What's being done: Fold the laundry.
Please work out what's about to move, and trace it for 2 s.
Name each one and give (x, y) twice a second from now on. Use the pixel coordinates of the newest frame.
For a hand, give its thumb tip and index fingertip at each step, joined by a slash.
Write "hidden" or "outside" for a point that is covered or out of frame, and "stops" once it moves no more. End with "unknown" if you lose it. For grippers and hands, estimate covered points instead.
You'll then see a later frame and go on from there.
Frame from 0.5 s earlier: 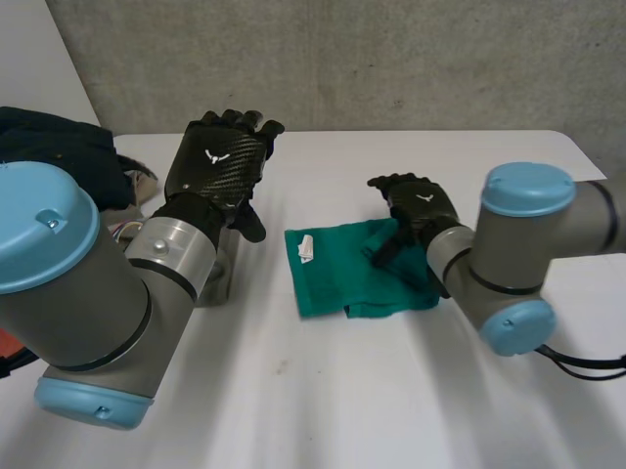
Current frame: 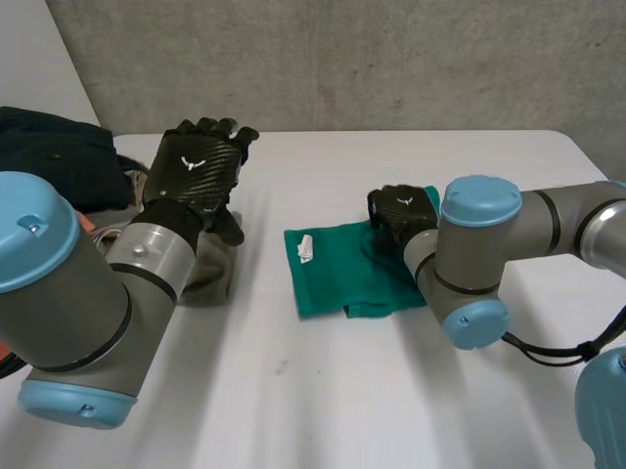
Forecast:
green towel: (365, 262) (328, 272) stops
left robot hand: (238, 240)/(255, 135) (224, 231)/(238, 121) (256, 241)/(281, 134) (289, 252)/(325, 146) (315, 261)/(360, 156)
right robot hand: (379, 244)/(374, 220) (310, 313)/(270, 239) (344, 308)/(315, 232) (377, 304)/(361, 224) (404, 300)/(397, 218)

